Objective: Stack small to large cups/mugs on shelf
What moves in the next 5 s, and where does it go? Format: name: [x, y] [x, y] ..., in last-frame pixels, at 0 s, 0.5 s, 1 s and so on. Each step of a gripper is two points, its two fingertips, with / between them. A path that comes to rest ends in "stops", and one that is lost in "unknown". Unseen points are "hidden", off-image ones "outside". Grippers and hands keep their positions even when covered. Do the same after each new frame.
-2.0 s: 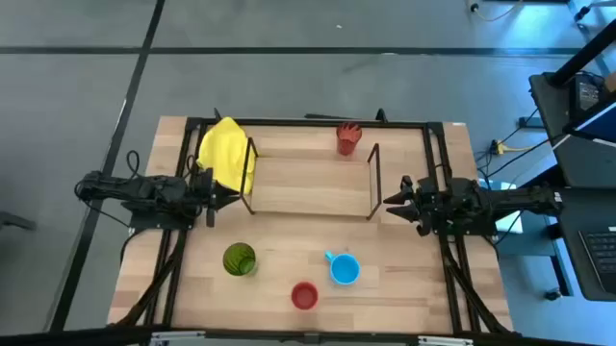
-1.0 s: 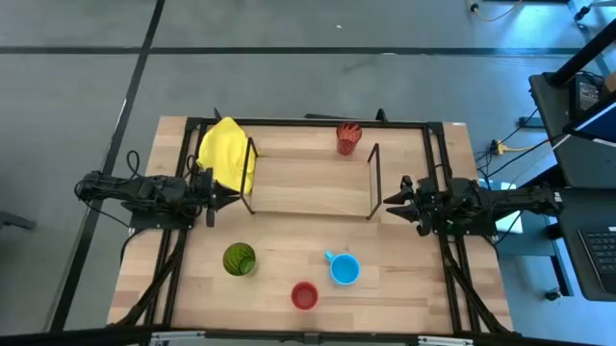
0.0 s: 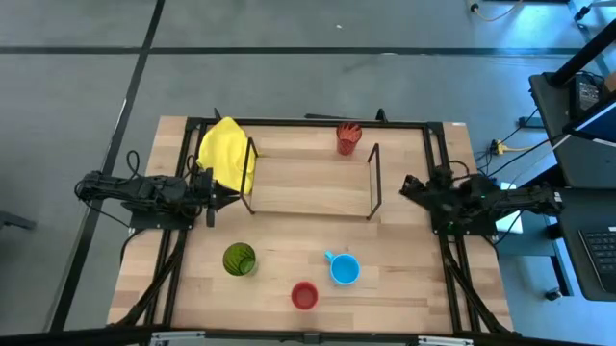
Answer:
robot's right gripper: [410, 196]/[402, 191] [434, 215]/[424, 205] [393, 233]/[384, 223] [374, 248]/[367, 237] [363, 249]/[360, 239] [361, 280]/[359, 272] [322, 276]/[319, 270] [346, 274]/[347, 262] [349, 285]/[350, 274] [338, 290]/[341, 277] [330, 290]/[335, 279]

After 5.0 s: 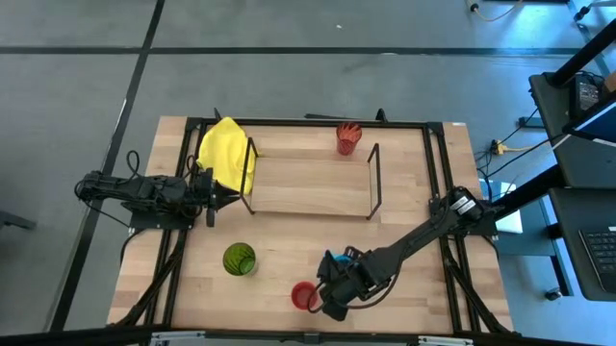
blue mug: [344, 268] [342, 267] [340, 251] [338, 235] [340, 215] [342, 195] [345, 183] [352, 184] [357, 185] stops
robot's right gripper: [330, 290]/[335, 279] [333, 286]/[338, 276] [338, 276]/[339, 274] [326, 248]/[327, 247] [326, 203]/[327, 202] [323, 192]/[323, 192] [336, 184]/[337, 183] [341, 184]/[342, 184] [348, 186]/[349, 186] [339, 190]/[340, 189] [353, 207]/[354, 206]

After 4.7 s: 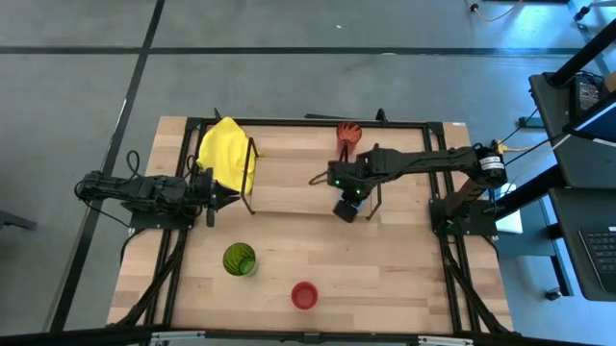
robot's right gripper: [347, 203]/[348, 202] [350, 207]/[350, 205] [353, 204]/[353, 202] [352, 201]/[353, 191] [352, 197]/[353, 187] [342, 184]/[348, 178] [345, 168]/[345, 168] [338, 178]/[338, 178] [336, 198]/[336, 197] [325, 185]/[328, 182] [356, 183]/[357, 183]

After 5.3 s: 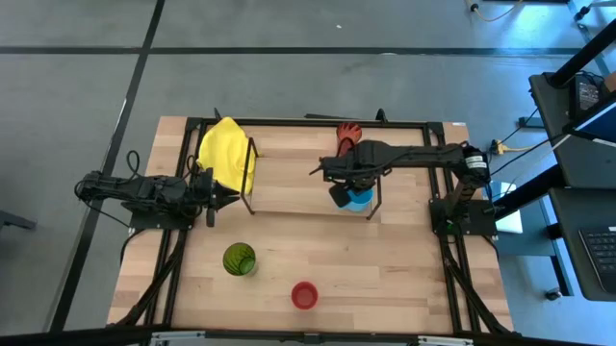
robot's right gripper: [358, 189]/[358, 189] [341, 182]/[342, 182] [349, 180]/[350, 180] [341, 174]/[341, 174] [325, 178]/[325, 178] [331, 167]/[331, 167] [342, 171]/[342, 171] [334, 175]/[334, 175] [330, 202]/[330, 202] [341, 204]/[342, 204] [348, 208]/[348, 208]

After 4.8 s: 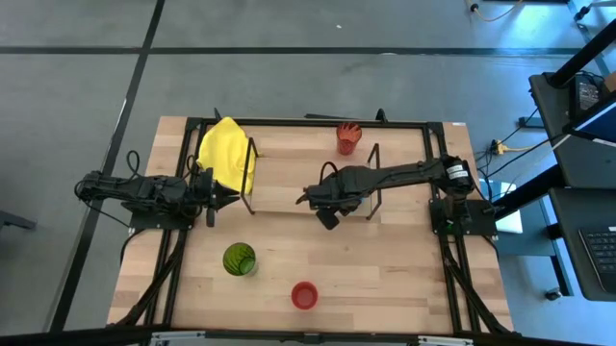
robot's right gripper: [345, 207]/[345, 207] [340, 210]/[340, 210] [346, 209]/[346, 209] [348, 209]/[348, 208] [348, 208]/[349, 208] [349, 208]/[349, 208] [338, 209]/[339, 208] [270, 197]/[271, 195] [307, 207]/[309, 204] [308, 258]/[309, 253] [302, 282]/[305, 272]

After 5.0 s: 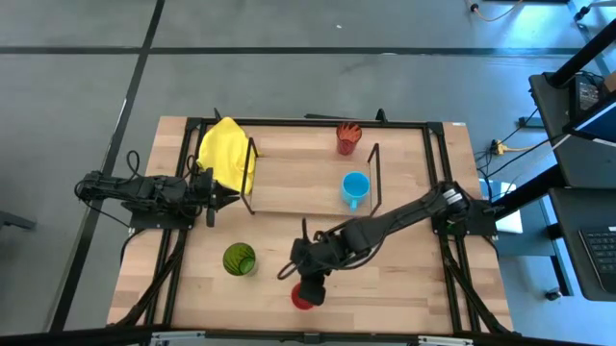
small plain red cup: [304, 295] [304, 295] [304, 295] [304, 295] hidden hidden hidden [314, 193] [316, 191] [328, 168] [341, 164]
robot's right gripper: [302, 282]/[305, 272] [307, 294]/[309, 284] [306, 288]/[308, 279] [307, 291]/[310, 282] [307, 282]/[307, 280] [307, 259]/[308, 258] [319, 196]/[319, 195] [321, 181]/[322, 181] [320, 188]/[320, 188] [340, 157]/[340, 157] [361, 152]/[362, 151]

